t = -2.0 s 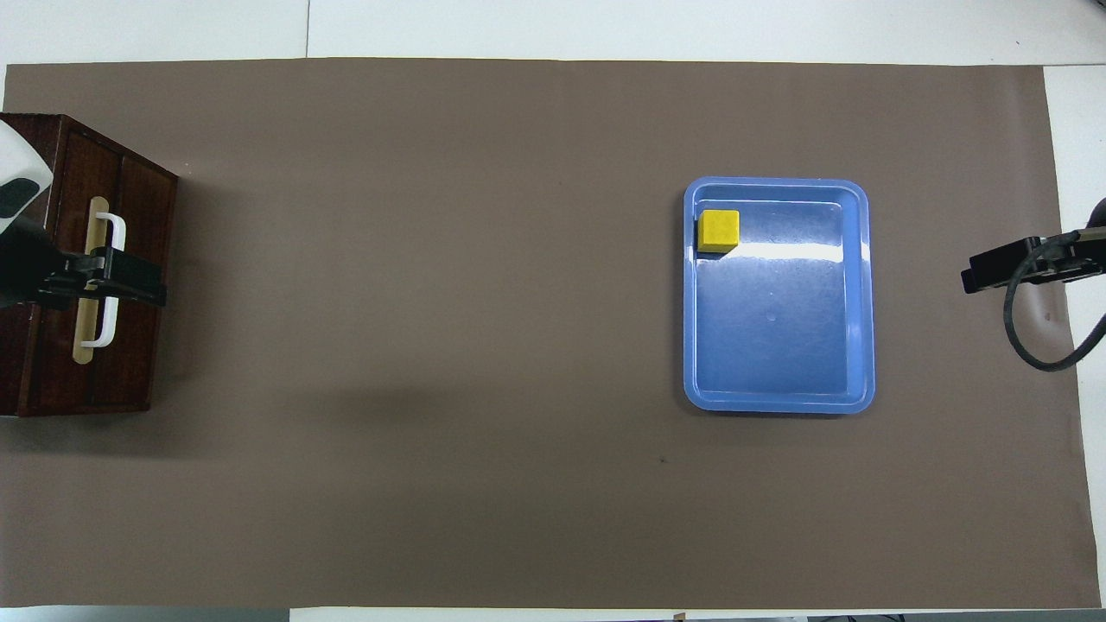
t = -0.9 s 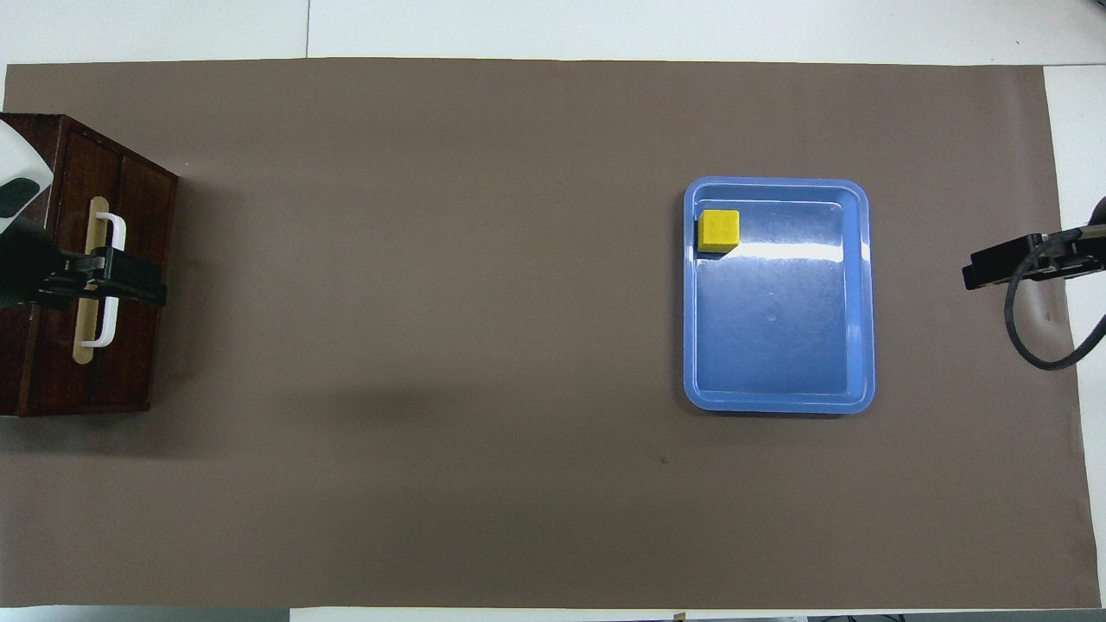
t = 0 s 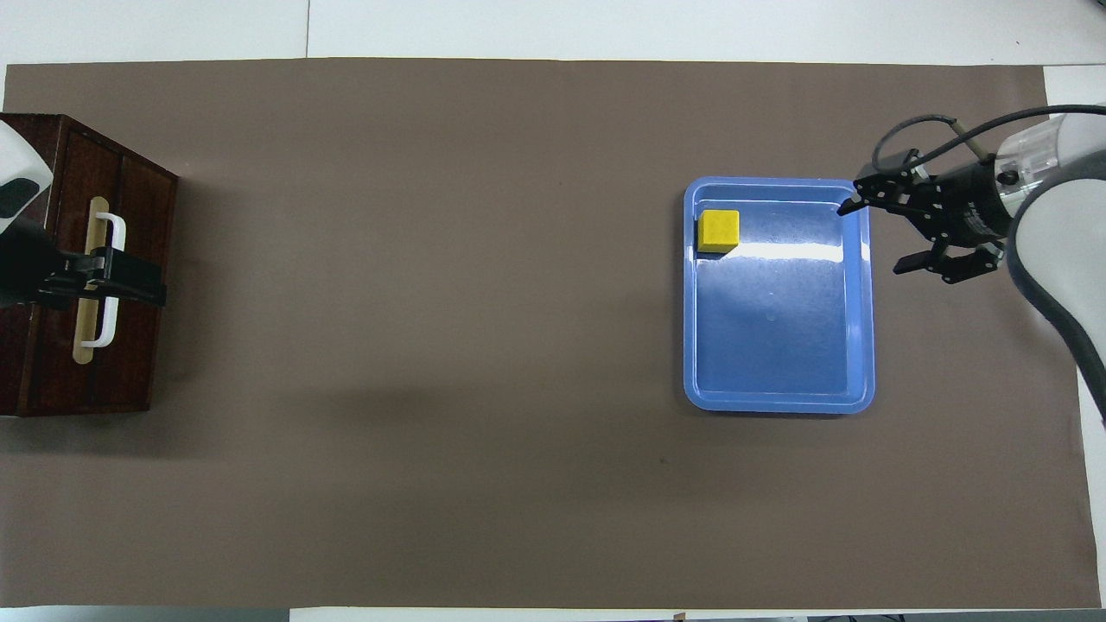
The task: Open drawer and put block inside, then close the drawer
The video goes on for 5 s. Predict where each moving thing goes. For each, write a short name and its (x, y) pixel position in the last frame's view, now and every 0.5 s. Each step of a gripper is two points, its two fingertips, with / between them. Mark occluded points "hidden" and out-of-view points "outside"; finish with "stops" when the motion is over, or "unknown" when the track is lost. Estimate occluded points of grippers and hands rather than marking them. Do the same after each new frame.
yellow block: (719, 230) (719, 230) (719, 230) (719, 230) (719, 230) (719, 230) (719, 230) (719, 230) (720, 220) (724, 189) (724, 180)
robot's left gripper: (155, 296)/(64, 301) (155, 296)/(64, 301) (155, 296)/(64, 301) (155, 296)/(64, 301) (155, 296)/(64, 301) (157, 296)/(66, 301) (132, 287)/(32, 286) (127, 274)/(22, 263) (127, 263)/(24, 242) (179, 258)/(90, 245) (191, 268)/(107, 256)
robot's right gripper: (893, 262)/(841, 208) (766, 264)/(751, 197) (758, 255)/(752, 191) (743, 246)/(736, 184) (737, 248)/(729, 188) (731, 252)/(723, 192) (730, 255)/(722, 196) (722, 249)/(717, 211) (723, 241)/(718, 207) (722, 203)/(716, 164) (734, 201)/(726, 155)

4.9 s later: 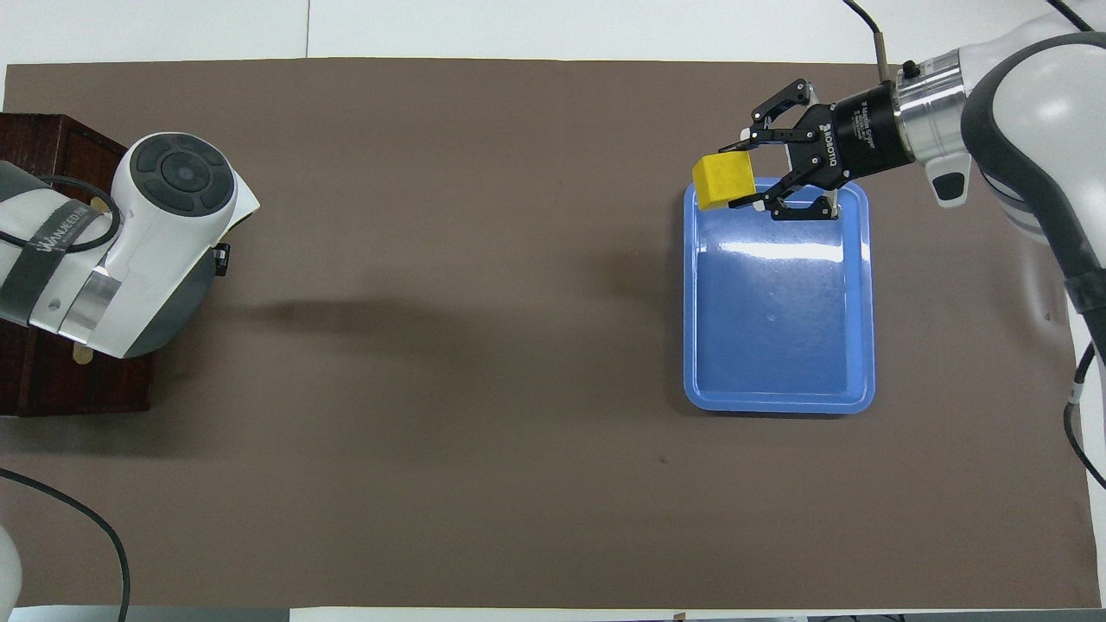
yellow block: (724, 180) (722, 182) (718, 184) (706, 189) (698, 192) stops
wooden drawer with white handle: (83, 271) (83, 271) (83, 271) (83, 271) (83, 271) (89, 271) (97, 271) (109, 272) (119, 273) (126, 273) (128, 273)
robot's left gripper: (186, 268)/(101, 256) (192, 267)/(110, 254) (182, 263)/(101, 248) (176, 264)/(96, 251) (181, 266)/(103, 253) (196, 266)/(119, 251) (233, 267)/(158, 253) (257, 270)/(184, 257) (276, 271)/(203, 258) (297, 273)/(225, 260) (299, 273)/(228, 260)
robot's right gripper: (729, 201)/(721, 156) (738, 199)/(732, 152) (723, 207)/(716, 160) (718, 209)/(711, 162) (705, 214)/(697, 167) stops

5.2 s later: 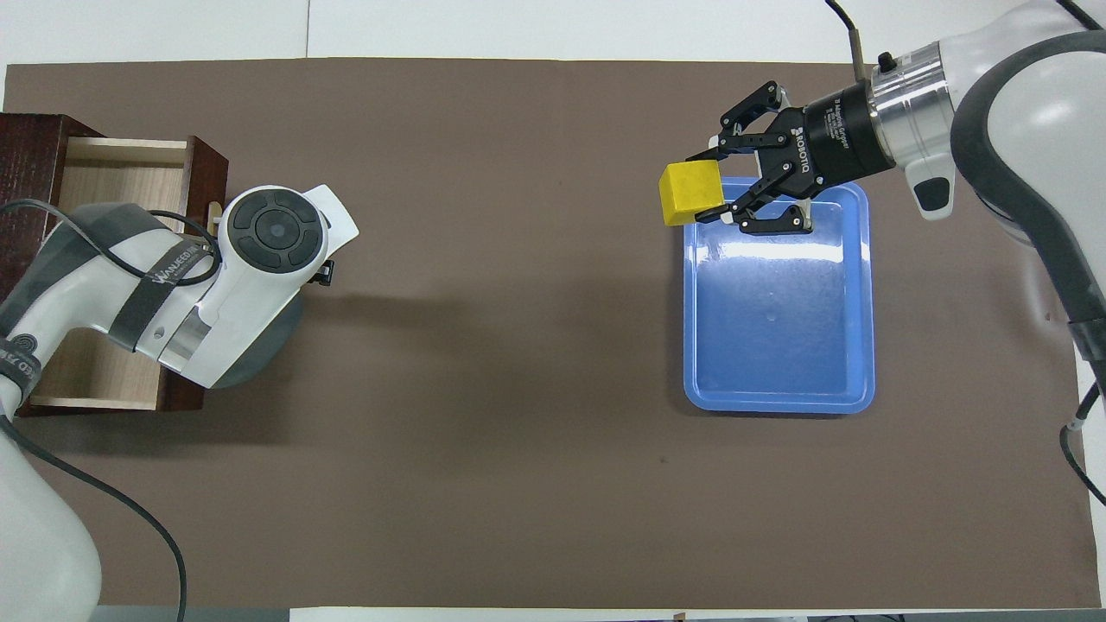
yellow block: (691, 192) (691, 192) (691, 192) (691, 192) (659, 193) (601, 199) (566, 205) (543, 207) (535, 212) (523, 220) (517, 225)
robot's left gripper: (299, 273)/(227, 260) (298, 274)/(225, 261) (271, 256)/(190, 241) (282, 244)/(192, 244) (353, 203)/(286, 253) (384, 137)/(374, 219) (413, 138)/(428, 219) (439, 166)/(453, 246) (443, 167)/(457, 247) stops
robot's right gripper: (697, 214)/(689, 167) (698, 214)/(689, 167) (697, 214)/(689, 167) (697, 215)/(689, 167) (665, 216)/(658, 168) (599, 221)/(594, 173) (572, 227)/(568, 179) (546, 231)/(543, 182) (539, 235)/(536, 186) (528, 243)/(524, 194) (522, 247)/(518, 198)

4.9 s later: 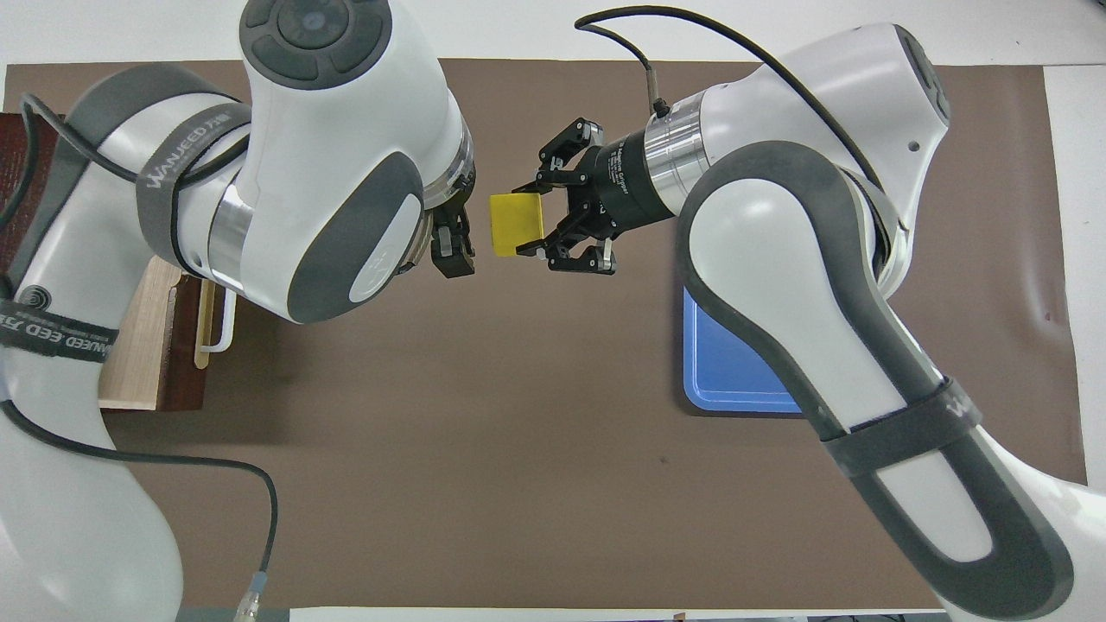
yellow block: (517, 225) (517, 225) (515, 225) (513, 226) (508, 224) (494, 220) (485, 218) stops
robot's left gripper: (447, 170)/(461, 250) (448, 171)/(462, 251) (449, 172)/(463, 252) (457, 179)/(470, 259) (456, 179)/(470, 258) (458, 181)/(471, 260) (459, 187)/(471, 257) (462, 204)/(470, 252) stops
robot's right gripper: (523, 247)/(518, 198) (522, 247)/(518, 198) (522, 247)/(518, 198) (519, 250)/(515, 201) (519, 249)/(515, 200) (498, 247)/(495, 198) (488, 246)/(485, 196) (488, 241)/(487, 192) (488, 241)/(487, 192) (488, 241)/(487, 192) (488, 263)/(484, 177)

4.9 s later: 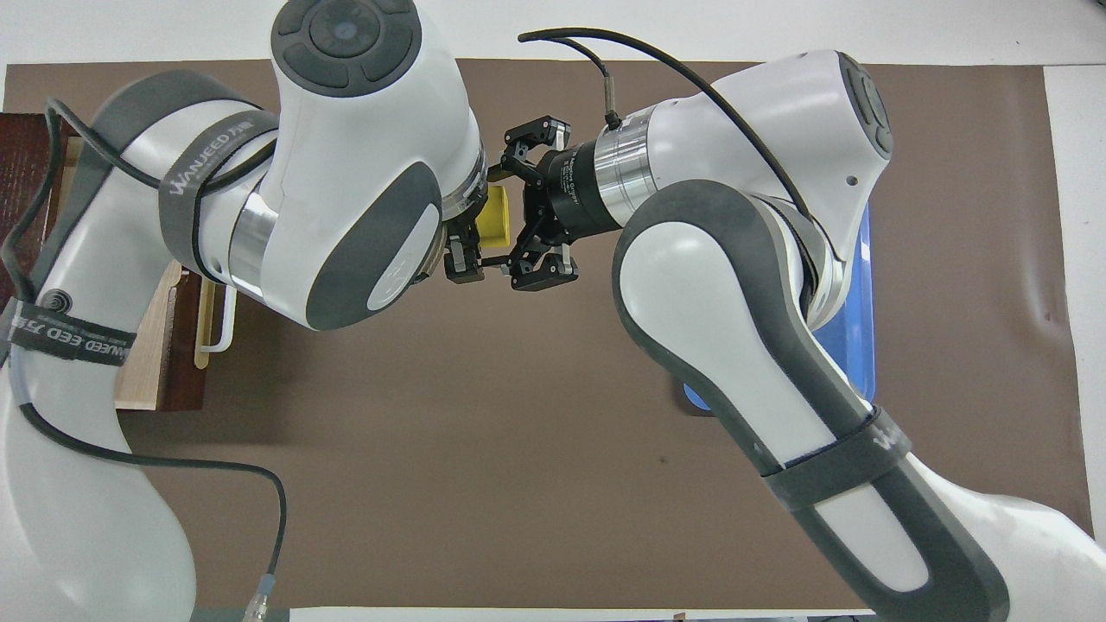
yellow block: (484, 216) (481, 214) (465, 206) (355, 184) (247, 170) (165, 195) (120, 228) (139, 254) (148, 271) stops
robot's left gripper: (460, 203)/(468, 251) (460, 201)/(468, 248) (444, 193)/(453, 241) (349, 159)/(354, 206) (235, 154)/(234, 202) (150, 180)/(145, 227) (120, 211)/(114, 254) (141, 239)/(135, 280) (152, 255)/(145, 296) (144, 255)/(138, 296) (120, 225)/(109, 296)
robot's right gripper: (487, 259)/(484, 180) (514, 244)/(513, 157) (701, 158)/(709, 68) (791, 182)/(775, 95) (872, 213)/(822, 143) (991, 231)/(910, 199) outside/(1019, 275) outside/(1022, 336) outside/(1021, 307) stops

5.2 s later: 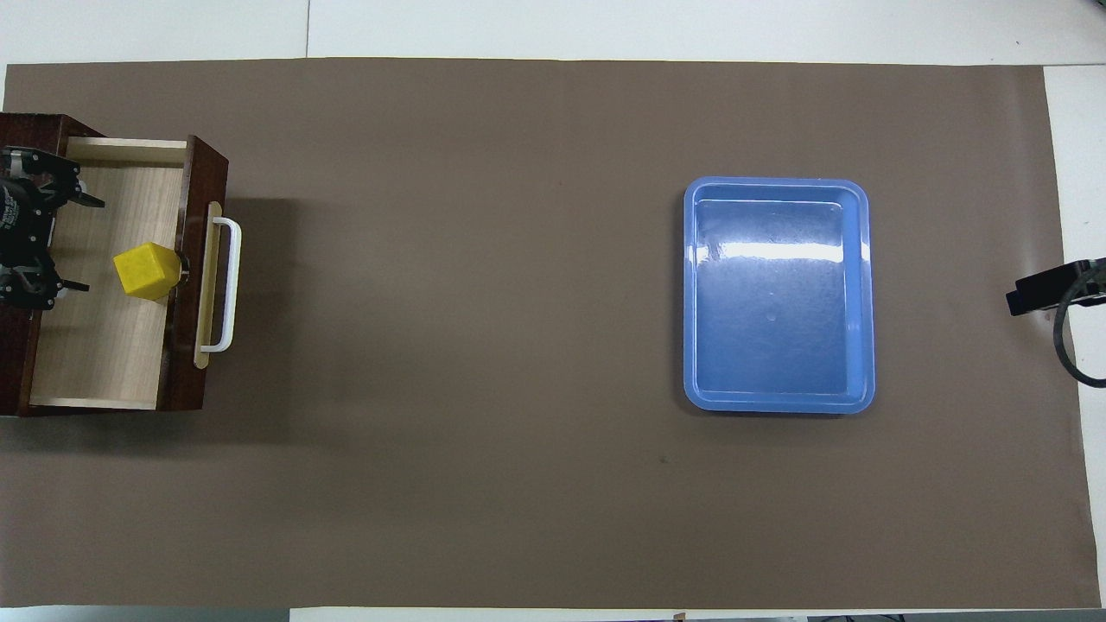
wooden drawer with white handle: (128, 273) (128, 273) (128, 273) (99, 271) (83, 271) stops
robot's left gripper: (88, 206)/(75, 285) (227, 207)/(219, 285) (238, 236)/(233, 306) (135, 234)/(126, 305) (77, 240)/(70, 312) (131, 225)/(111, 299) (163, 241)/(96, 300) (122, 249)/(34, 282) (151, 264)/(60, 285) (145, 272)/(50, 280) (155, 278)/(63, 280)

